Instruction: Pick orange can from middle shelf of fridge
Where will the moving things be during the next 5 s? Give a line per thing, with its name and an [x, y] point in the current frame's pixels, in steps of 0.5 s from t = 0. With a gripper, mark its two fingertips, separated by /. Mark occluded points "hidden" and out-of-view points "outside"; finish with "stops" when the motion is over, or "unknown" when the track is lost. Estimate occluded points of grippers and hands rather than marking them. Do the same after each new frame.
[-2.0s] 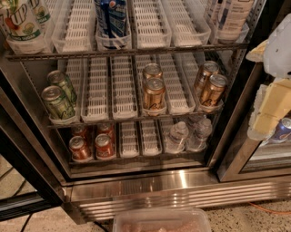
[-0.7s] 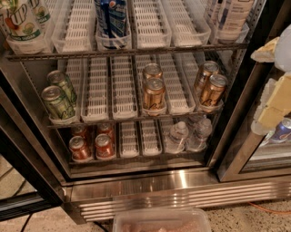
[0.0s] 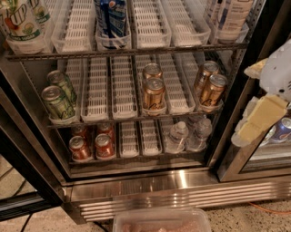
robot gripper: [236, 142]/[246, 71] [230, 155]/[249, 88] [225, 159]/[251, 95] [217, 157]/[248, 99] [200, 153]/[241, 107] [198, 140]/[233, 110] [202, 130]/[230, 111] [200, 130]/[232, 110] [194, 132]/[240, 109] [200, 131]/[244, 111] [186, 128]/[241, 102]

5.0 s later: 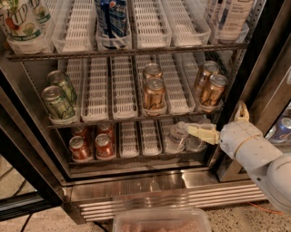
robot gripper: [186, 128]/[241, 102] [185, 129]/[240, 105] [185, 128]/[236, 106] [182, 127]/[230, 106] [178, 123]/[225, 105] [180, 118]/[222, 104] [186, 111]/[220, 101] [185, 111]/[222, 100] [186, 107]/[225, 97] [188, 103]/[227, 94] [189, 100]/[227, 92]

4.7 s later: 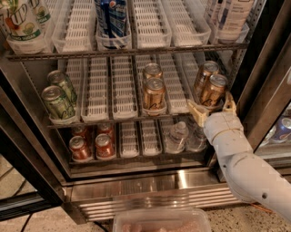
orange can: [213, 92] [212, 92] [211, 92] [211, 92] [211, 92] [211, 92] [211, 92] [210, 92] [211, 87] [213, 83] [216, 87]
robot gripper: [189, 101]/[228, 93] [189, 99]/[227, 91] [190, 96]/[226, 89] [193, 95]/[226, 89] [196, 94]/[226, 89] [197, 94]/[225, 89] [197, 94]/[225, 89] [197, 93]/[225, 88] [197, 89]/[225, 83] [199, 85]/[227, 79] [202, 88]/[231, 82]

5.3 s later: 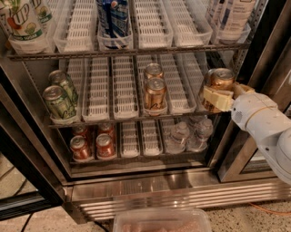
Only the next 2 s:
orange can: [218, 90] [218, 94] [210, 107] [198, 123] [187, 139]
orange can: [210, 87] [211, 89] [212, 90] [213, 91] [213, 92]
robot gripper: [205, 92]/[234, 85] [203, 97]/[232, 89] [195, 111]/[224, 99] [184, 130]/[213, 113] [173, 150]/[201, 126]

